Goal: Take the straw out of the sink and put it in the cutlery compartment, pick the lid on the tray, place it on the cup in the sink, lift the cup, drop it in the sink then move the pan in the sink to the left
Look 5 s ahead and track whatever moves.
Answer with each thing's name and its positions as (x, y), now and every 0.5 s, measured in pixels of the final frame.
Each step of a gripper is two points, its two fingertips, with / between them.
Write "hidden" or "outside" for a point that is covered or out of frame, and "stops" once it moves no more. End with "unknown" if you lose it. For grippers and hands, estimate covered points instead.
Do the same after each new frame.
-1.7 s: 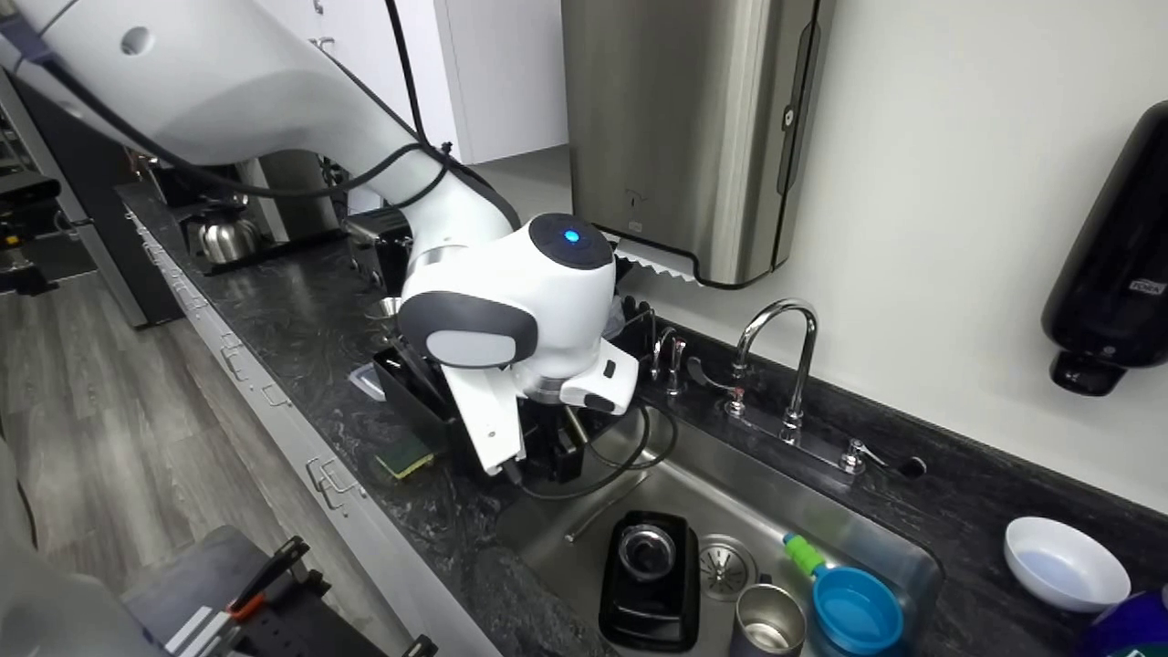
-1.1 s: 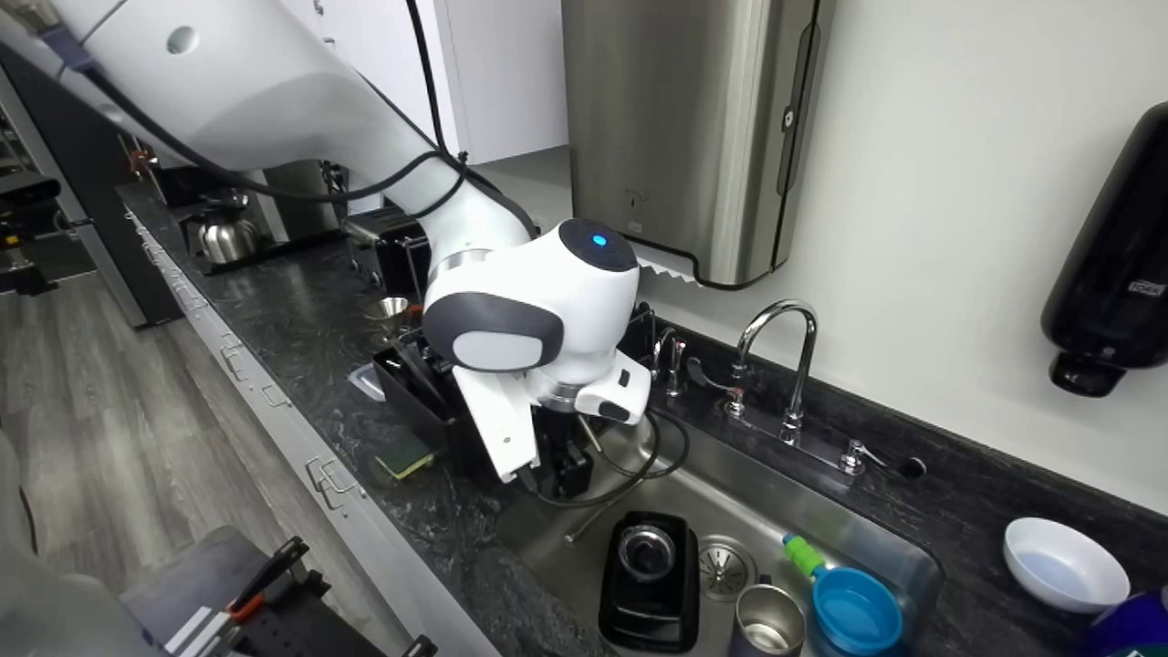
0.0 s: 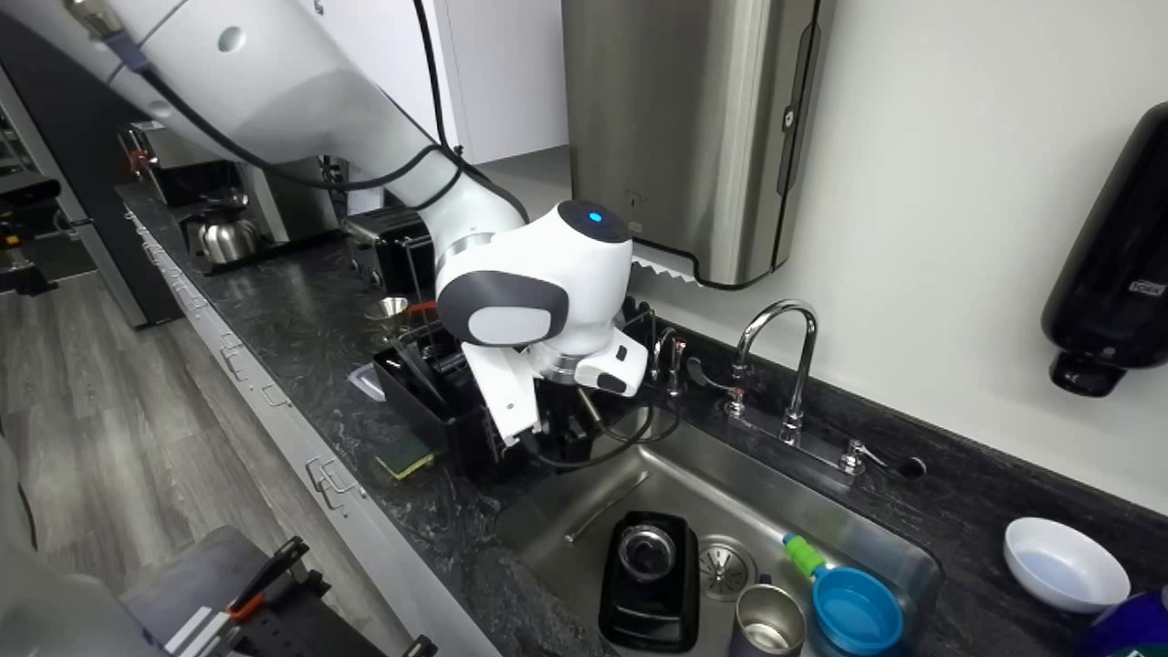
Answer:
gripper: (565, 469)/(537, 420) (603, 470)/(573, 424) (630, 515)/(596, 473) (650, 536)/(614, 501) (678, 545)/(640, 517) (677, 548)/(634, 520) (656, 552)/(607, 523) (660, 547)/(610, 510) (680, 530)/(635, 487) (680, 537)/(640, 493) (681, 560)/(644, 510)

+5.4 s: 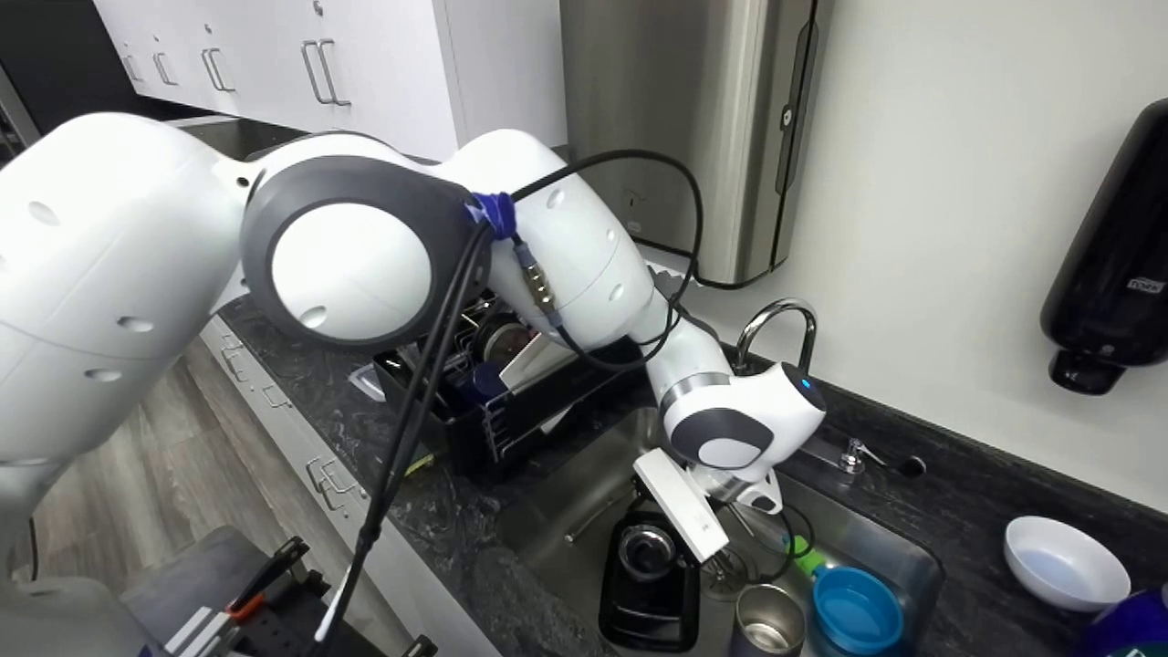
clear round lid: (646, 551) (646, 551) (646, 551) (646, 551) (646, 551) (646, 551) (641, 546) (641, 543) (647, 544) (662, 547) (682, 552)
gripper: (669, 563)/(634, 513) (667, 566)/(632, 516) (667, 566)/(632, 516) (676, 565)/(640, 515) (688, 582)/(652, 531) (684, 583)/(647, 535) (682, 583)/(652, 545) (669, 573)/(659, 560) (666, 567)/(663, 563) (681, 566)/(679, 563) (703, 576)/(700, 572)

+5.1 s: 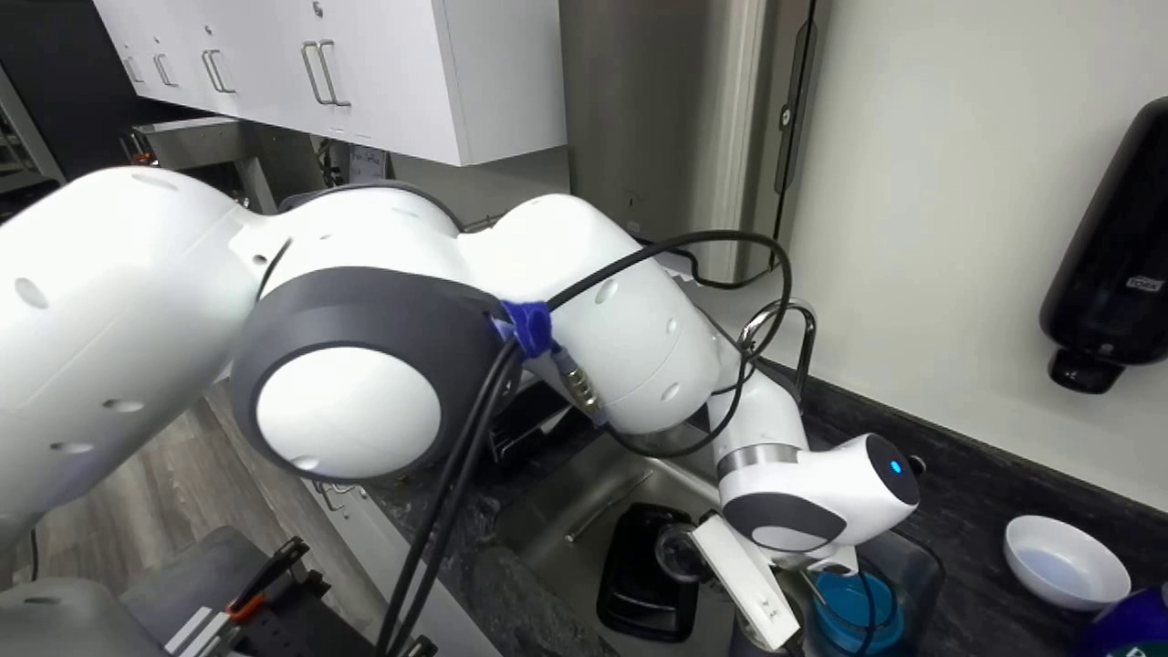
clear round lid: (684, 553) (698, 565) (712, 569) (722, 566) (726, 564) (726, 564) (735, 585) (748, 599) (756, 600) (763, 600) (769, 600)
gripper: (706, 578)/(703, 574) (719, 596)/(716, 591) (736, 602)/(733, 597) (746, 596)/(743, 591) (748, 596)/(745, 591) (748, 596)/(745, 591) (756, 620)/(753, 614) (767, 640)/(764, 634) (786, 633)/(783, 627) stops

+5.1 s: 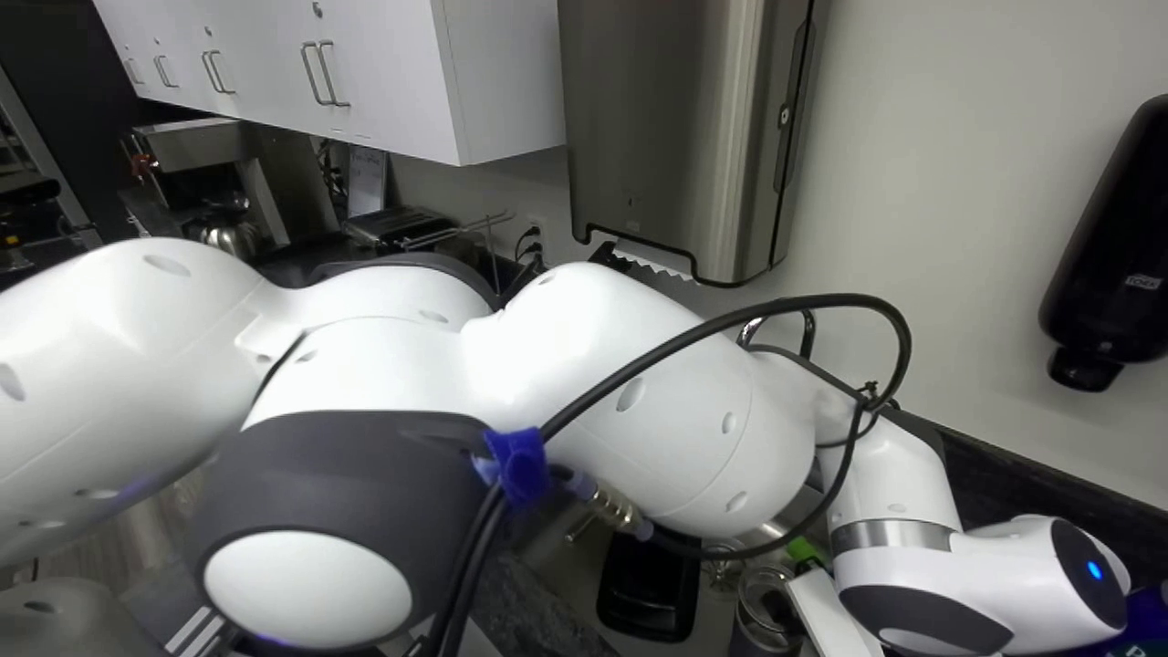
gripper: (794, 632)/(791, 626) (799, 640)/(796, 634) (796, 644)/(793, 639) (795, 645)/(792, 639) (796, 645)/(793, 640) (798, 648)/(794, 639) outside/(791, 624) outside/(805, 608) outside/(820, 583) (832, 623)/(783, 552) (807, 612)/(754, 548)

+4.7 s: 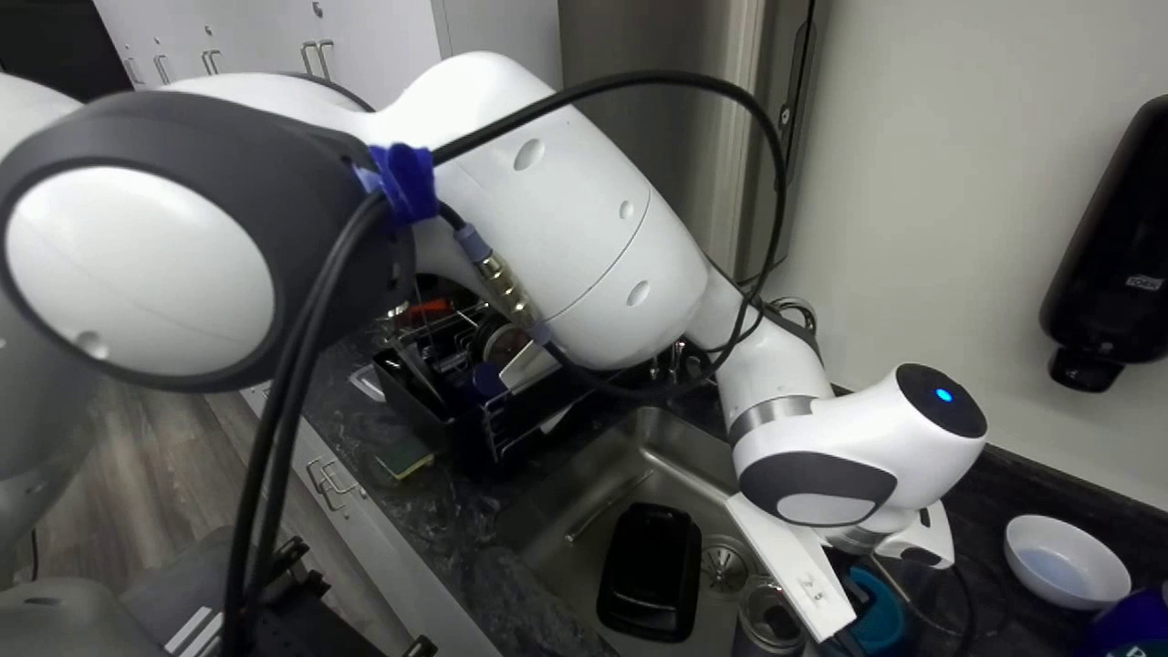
gripper: (815, 614)/(765, 547) (806, 612)/(753, 548) (814, 613)/(759, 550) (827, 598)/(779, 558) (803, 568)/(789, 558) (784, 568)/(784, 567) (775, 576)/(775, 576) (767, 583)/(766, 583) (768, 592)/(767, 591) (781, 598)/(780, 598) (786, 600)/(785, 600)

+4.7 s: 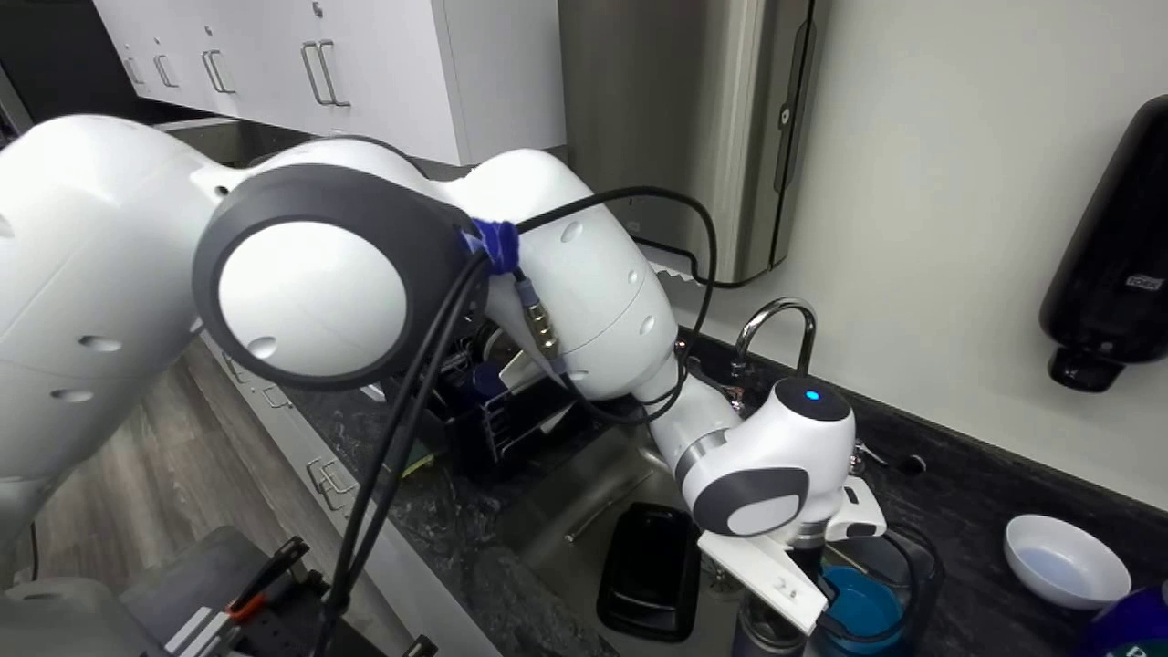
clear round lid: (774, 613) (776, 613) (779, 613) (782, 613) (785, 612) (789, 612) (795, 622) (801, 631) (803, 630) (801, 631) hidden
steel cup: (770, 628) (773, 628) (775, 628) (778, 628) (781, 627) (783, 627) (790, 636) (796, 644) stops
gripper: (781, 601)/(781, 601) (788, 600)/(787, 599) (787, 599)/(787, 599) (789, 597)/(789, 597) (790, 596)/(790, 596) (795, 599)/(795, 598) (813, 631)/(813, 631) (813, 630)/(812, 630) (816, 622)/(815, 621) (800, 614)/(799, 614) (796, 627)/(795, 627)

